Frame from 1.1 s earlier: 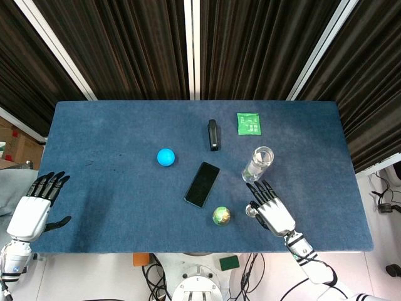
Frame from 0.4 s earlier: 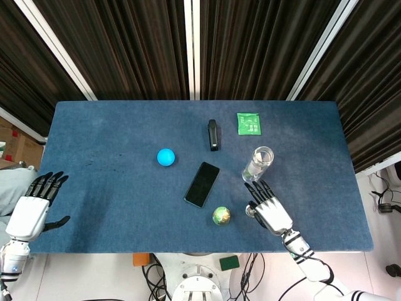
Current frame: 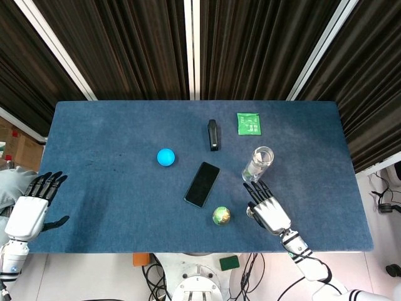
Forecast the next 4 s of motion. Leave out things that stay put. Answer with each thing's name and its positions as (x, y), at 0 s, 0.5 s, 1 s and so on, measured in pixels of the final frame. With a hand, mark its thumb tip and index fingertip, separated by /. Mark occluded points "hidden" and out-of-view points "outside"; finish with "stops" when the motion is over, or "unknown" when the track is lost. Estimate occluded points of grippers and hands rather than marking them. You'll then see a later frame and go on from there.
small metal tea strainer: (252, 211) (254, 210) (256, 192) (260, 161) (264, 152) (264, 154) stops
right robot hand: (253, 213)/(250, 205) (256, 212)/(253, 203) (258, 195)/(256, 186) (261, 165)/(258, 154) (265, 154)/(262, 142) (267, 155)/(264, 144) (266, 156)/(261, 142) (272, 162)/(262, 132) (310, 186)/(307, 150)

